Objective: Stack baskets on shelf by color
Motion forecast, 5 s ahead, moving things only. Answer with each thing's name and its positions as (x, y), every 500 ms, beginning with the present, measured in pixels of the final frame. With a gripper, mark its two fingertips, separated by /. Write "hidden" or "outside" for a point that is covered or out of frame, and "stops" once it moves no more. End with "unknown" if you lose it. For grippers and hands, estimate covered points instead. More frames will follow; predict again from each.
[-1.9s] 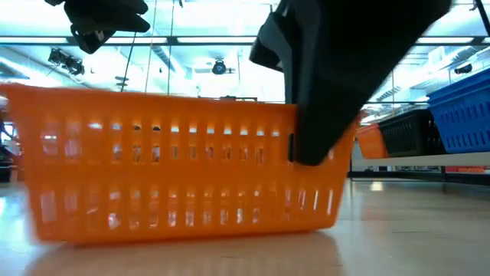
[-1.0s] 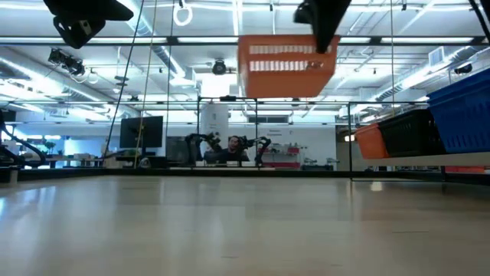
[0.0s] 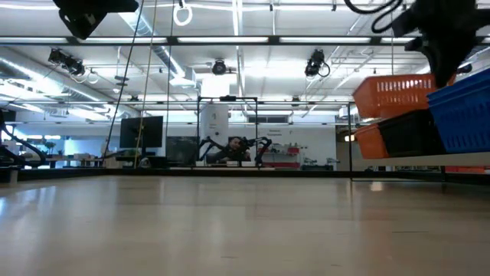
orange plastic basket: (403, 96) (400, 115) (397, 136) stops
black plastic basket: hidden hidden hidden hidden hidden hidden hidden hidden (47, 166) (47, 166) (78, 165)
robot's left gripper: (137, 7)/outside (140, 2)/outside (136, 2)/outside (21, 111)/(23, 106) outside outside outside (106, 138)/(107, 135) (60, 119)/(58, 109) (24, 153)/(14, 138) (53, 193)/(50, 194)
robot's right gripper: (438, 86)/(437, 86) (437, 105)/(434, 105) (419, 92)/(414, 92) (345, 56)/(342, 64) (309, 87)/(306, 91) (301, 93)/(298, 97) (302, 85)/(301, 91) (302, 77)/(299, 84) (302, 73)/(299, 81) stops

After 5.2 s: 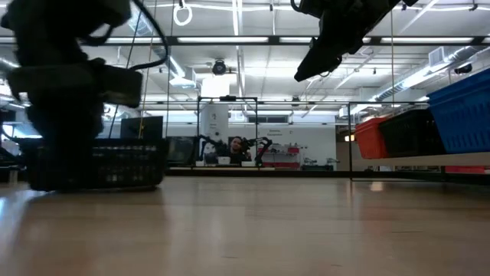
black plastic basket: (93, 164) (146, 159) (190, 159) (220, 166) (220, 167) (219, 167) (219, 167) (227, 160) (248, 141) (291, 98) (360, 77)
robot's left gripper: (88, 188)/(88, 188) (157, 169)/(157, 169) (194, 151)/(194, 150) (236, 160)/(237, 159) (197, 126)/(198, 127) (200, 91)/(201, 84) (194, 83)/(193, 73) (195, 74)/(195, 65) stops
robot's right gripper: (300, 72)/(297, 79) (312, 71)/(307, 79) (291, 21)/(287, 33) (285, 42)/(282, 51) (288, 69)/(285, 76) (244, 113)/(245, 117) (242, 154)/(244, 152) (238, 163)/(240, 161) (266, 159)/(266, 158) (299, 83)/(299, 83) (390, 61)/(389, 61)

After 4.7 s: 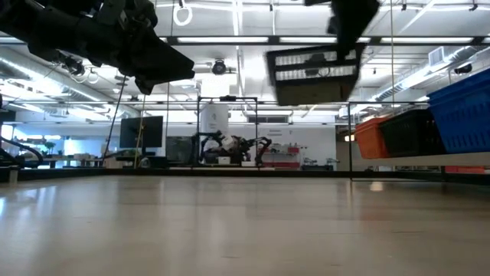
black plastic basket: (315, 74) (390, 78) (404, 95) (417, 112) (430, 130) stops
robot's left gripper: (195, 74)/(194, 65) (194, 77)/(193, 68) (192, 81)/(191, 72) (192, 81)/(191, 73) (192, 81)/(191, 73) (192, 82)/(191, 73) (197, 62)/(197, 56) (177, 45)/(177, 45) (147, 52)/(147, 52) (148, 47)/(147, 46) (151, 78)/(151, 78)
robot's right gripper: (335, 63)/(335, 63) (416, 62)/(415, 63) (481, 74)/(480, 75) outside (485, 85)/(477, 87) (469, 76)/(461, 79) (398, 41)/(395, 44) (413, 44)/(413, 44) (401, 44)/(401, 44) (391, 57)/(391, 57) (391, 63)/(391, 63)

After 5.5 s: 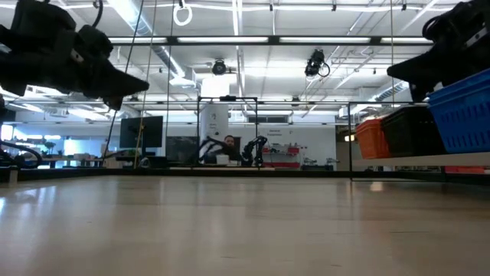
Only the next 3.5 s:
robot's right gripper: (385, 74)/(385, 75) (375, 76)/(375, 76) stops

